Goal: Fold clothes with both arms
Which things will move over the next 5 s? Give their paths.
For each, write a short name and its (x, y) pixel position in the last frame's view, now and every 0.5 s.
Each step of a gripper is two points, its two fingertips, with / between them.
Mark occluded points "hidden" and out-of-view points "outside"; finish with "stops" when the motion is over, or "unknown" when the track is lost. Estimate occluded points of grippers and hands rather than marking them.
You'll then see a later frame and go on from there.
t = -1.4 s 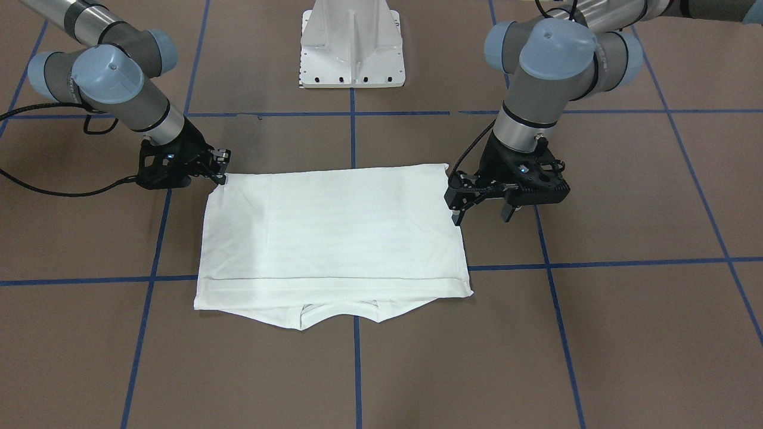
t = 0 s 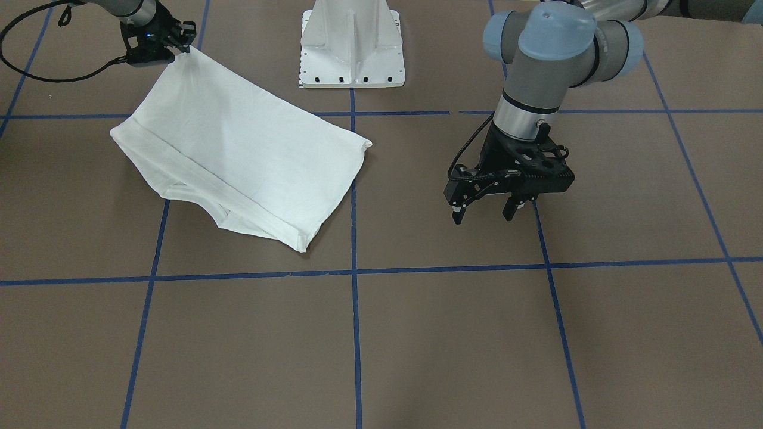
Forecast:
white shirt: (241, 150) (240, 150) (240, 149) (240, 149) (240, 148) (240, 148) (241, 149) (253, 155) (268, 164) (298, 184) (316, 217)
robot's left gripper: (504, 219)/(458, 222) (490, 212)/(444, 212) (444, 177)/(402, 177) (383, 122)/(349, 126) (363, 128)/(335, 133) (363, 133)/(336, 137) (362, 136)/(339, 140) (351, 143)/(349, 143) (375, 177)/(374, 177) (415, 248)/(414, 248) (412, 327)/(411, 327)
robot's right gripper: (187, 51)/(186, 51) (217, 34)/(198, 37) (235, 67)/(200, 76) (217, 91)/(180, 101) (214, 97)/(177, 106) (212, 98)/(175, 107) (212, 99)/(175, 107) (209, 100)/(172, 108) (206, 103)/(169, 111) (205, 109)/(168, 116) (202, 115)/(165, 121)

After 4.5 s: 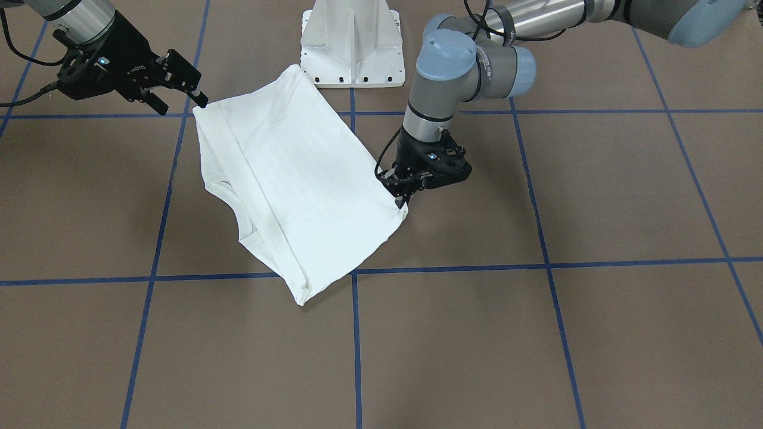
white shirt: (297, 182) (315, 215) (333, 247) (337, 255) (337, 255) (337, 255) (337, 255) (337, 255) (337, 255) (333, 256) (326, 257)
robot's left gripper: (415, 241)/(414, 241) (413, 324)/(411, 324) (432, 347)/(409, 350) (471, 340)/(426, 345) (492, 282)/(448, 284) (497, 235)/(452, 233) (492, 232)/(447, 229) (490, 233)/(445, 230) (488, 232)/(443, 229) (483, 230)/(438, 227) (474, 227)/(430, 223)
robot's right gripper: (205, 109)/(168, 115) (202, 114)/(165, 121) (204, 119)/(166, 126) (229, 137)/(187, 141) (278, 177)/(231, 179) (307, 218)/(263, 219) (306, 214)/(263, 216) (297, 211)/(256, 212) (292, 211)/(251, 212) (280, 213)/(239, 214) (247, 210)/(203, 212)

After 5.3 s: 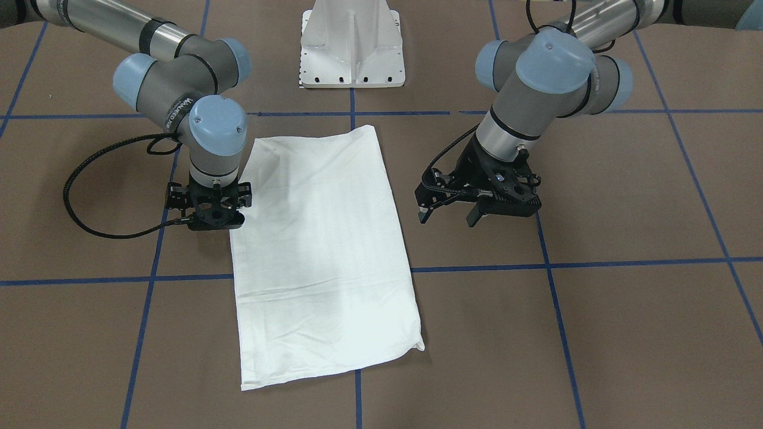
robot's left gripper: (468, 225)/(423, 221) (461, 222)/(417, 218) (457, 221)/(411, 217) (448, 221)/(401, 215) (444, 221)/(396, 215) (443, 222)/(396, 215) (444, 221)/(398, 216) (420, 182)/(380, 182) (399, 132)/(366, 139) (384, 114)/(355, 121) (384, 127)/(357, 133)
robot's right gripper: (232, 211)/(187, 213) (235, 210)/(189, 214) (261, 199)/(217, 207) (251, 180)/(209, 186) (232, 150)/(190, 156) (251, 143)/(210, 150) (264, 143)/(223, 151) (278, 141)/(236, 149) (282, 128)/(240, 138) (278, 128)/(235, 139) (275, 129)/(232, 139)

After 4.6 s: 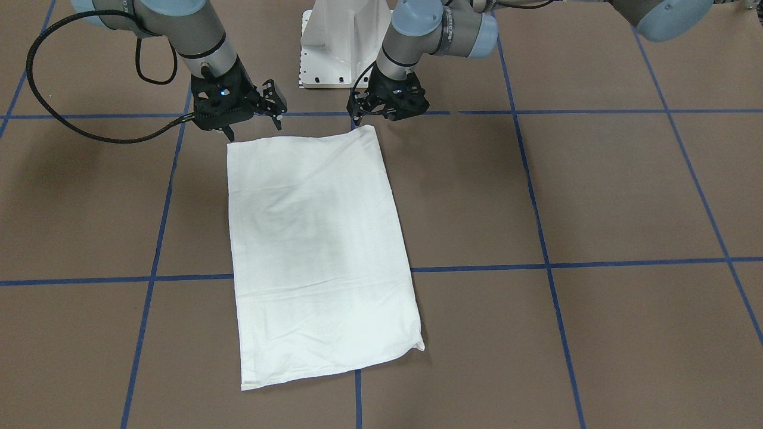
robot's left gripper: (384, 116)/(355, 123) (383, 129)/(356, 135) (373, 139)/(348, 144) (369, 140)/(350, 144) (370, 139)/(351, 143) (369, 138)/(353, 141) (367, 135)/(355, 137) (364, 140)/(363, 140) (378, 143)/(377, 144) stops
robot's right gripper: (278, 128)/(235, 138) (274, 130)/(231, 140) (269, 133)/(226, 142) (266, 134)/(222, 144) (264, 135)/(220, 144) (262, 136)/(218, 144) (262, 136)/(218, 144) (263, 136)/(220, 144) (280, 130)/(239, 131) (291, 130)/(254, 120) (300, 142)/(268, 126)

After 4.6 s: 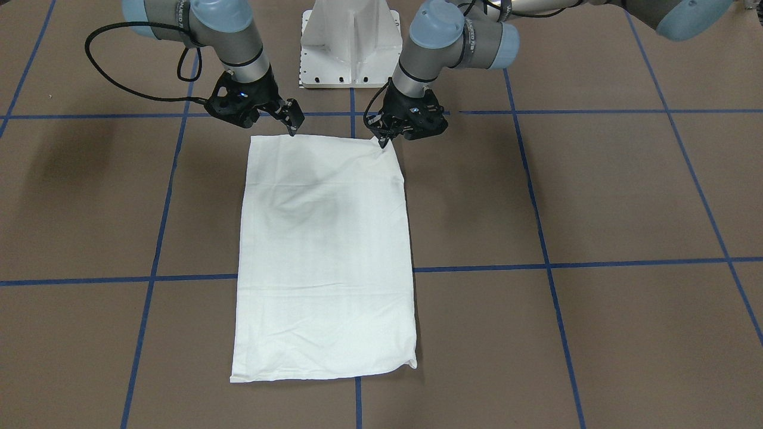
robot's right gripper: (292, 133)/(258, 121) (301, 144)/(269, 128) (301, 145)/(270, 129) (300, 144)/(269, 129) (301, 143)/(270, 128) (302, 147)/(270, 131) (301, 149)/(270, 134) (299, 150)/(271, 136) (296, 150)/(275, 139) (292, 147)/(285, 143) (293, 145)/(290, 144)

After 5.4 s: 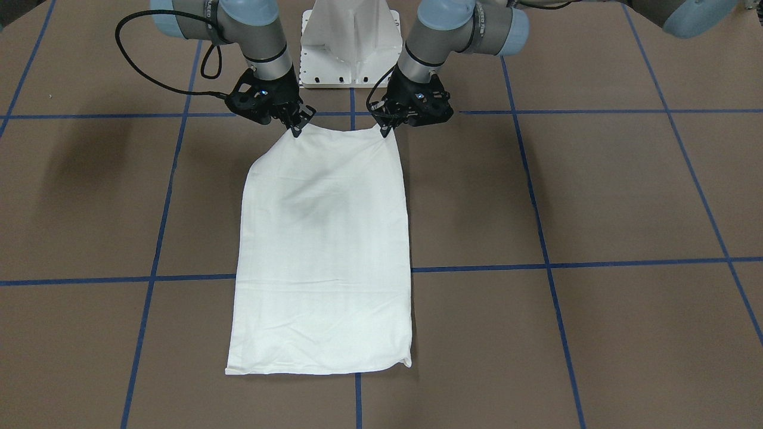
white shirt: (324, 255) (339, 207) (352, 168) (362, 150) (364, 164) (366, 180) (368, 196) (368, 199) (370, 208) (372, 217) (372, 217)
robot's left gripper: (385, 135)/(383, 135) (395, 87)/(393, 87) (395, 27)/(393, 27) (403, 41)/(402, 41) (416, 101)/(414, 101) (425, 145)/(423, 146) (430, 172)/(428, 172) (432, 179)/(428, 181) (464, 185)/(431, 199) (493, 196)/(457, 212) (519, 206)/(481, 220)
robot's right gripper: (297, 134)/(294, 133) (302, 100)/(299, 99) (311, 51)/(308, 50) (315, 74)/(312, 74) (310, 129)/(307, 129) (322, 181)/(319, 181) (328, 215)/(324, 214) (337, 218)/(326, 217) (350, 215)/(312, 212) (358, 207)/(314, 209) (361, 208)/(319, 222)

